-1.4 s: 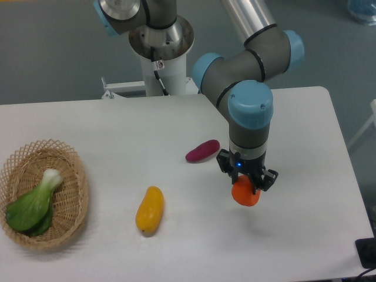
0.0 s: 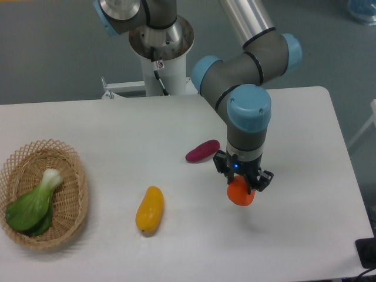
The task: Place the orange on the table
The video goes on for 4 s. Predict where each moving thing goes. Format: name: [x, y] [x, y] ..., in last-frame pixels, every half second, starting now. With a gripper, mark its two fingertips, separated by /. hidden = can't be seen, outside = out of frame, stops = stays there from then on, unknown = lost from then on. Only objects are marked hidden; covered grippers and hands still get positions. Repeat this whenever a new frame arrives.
orange: [241, 192] [237, 190] [231, 188] [227, 187] [225, 193] [225, 196] stops
gripper: [249, 191]/[233, 183] [244, 188]/[229, 181] [238, 187]/[223, 180] [235, 186]/[220, 179] [240, 187]/[214, 174] [247, 189]/[217, 175] [266, 189]/[233, 177] [280, 186]/[246, 173] [280, 182]/[248, 166]

